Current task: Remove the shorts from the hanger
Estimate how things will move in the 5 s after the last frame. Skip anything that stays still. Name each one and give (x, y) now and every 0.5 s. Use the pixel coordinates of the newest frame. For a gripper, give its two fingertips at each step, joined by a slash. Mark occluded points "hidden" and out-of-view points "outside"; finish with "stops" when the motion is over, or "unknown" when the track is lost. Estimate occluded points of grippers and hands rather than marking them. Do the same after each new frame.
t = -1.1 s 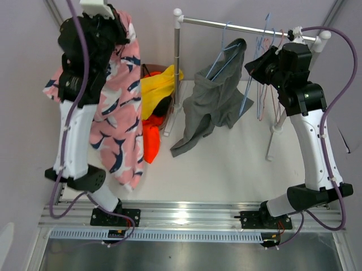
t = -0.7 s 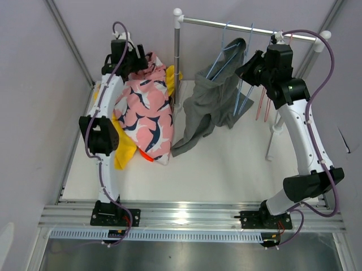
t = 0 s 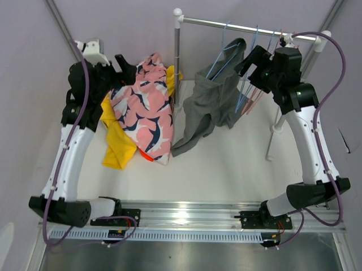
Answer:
grey shorts: (214, 100) (214, 100) (214, 100) (214, 100) (214, 98) (214, 90) (219, 81) (218, 102) (221, 103) (220, 105) (212, 114)
blue wire hanger: (222, 58) (222, 58) (222, 58) (222, 58) (222, 58) (218, 56) (228, 48) (225, 67) (229, 68) (231, 71) (230, 90)
blue wire hanger: (246, 72) (243, 72) (239, 72) (235, 71) (234, 70) (238, 72) (243, 73) (244, 74) (249, 73) stops
robot's left gripper: (115, 69)/(136, 67) (125, 119)/(143, 121) (126, 129)/(144, 130) (126, 129)/(145, 131) (127, 129)/(145, 131) (131, 130)/(149, 133) (150, 130)/(167, 136) (195, 131)/(207, 147) (214, 137)/(216, 140) (210, 158)/(210, 158) (212, 155)/(212, 155)
robot's right gripper: (237, 68)/(255, 79) (247, 50)/(264, 60) (194, 57)/(212, 63) (201, 60)/(218, 66) (207, 63)/(214, 66) (210, 66)/(210, 66) (217, 61)/(217, 61) (214, 78)/(214, 78) (218, 81)/(218, 81) (221, 77)/(221, 77) (222, 88)/(222, 88)

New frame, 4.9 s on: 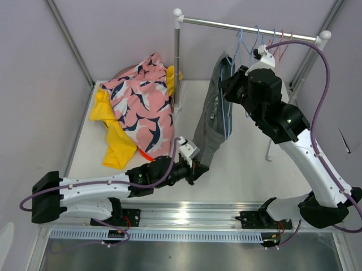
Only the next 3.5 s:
grey shorts: (214, 113) (202, 119) (149, 99) (133, 97) (126, 96) stops
blue wire hanger: (230, 89) (234, 93) (237, 72) (233, 67) (231, 60) (230, 65) stops
robot's left gripper: (208, 166)/(208, 166) (196, 101)/(196, 101) (128, 26)/(128, 26) (143, 58)/(155, 55) (133, 72)/(150, 69) (125, 98)/(143, 98) (115, 126)/(135, 129) (110, 140)/(130, 141)
robot's right gripper: (222, 82)/(223, 82) (226, 92)/(227, 92) (232, 69)/(232, 69) (228, 68)/(229, 68) (224, 56)/(224, 57) (217, 67)/(235, 75) (237, 83)/(258, 88) (275, 128)/(297, 129)

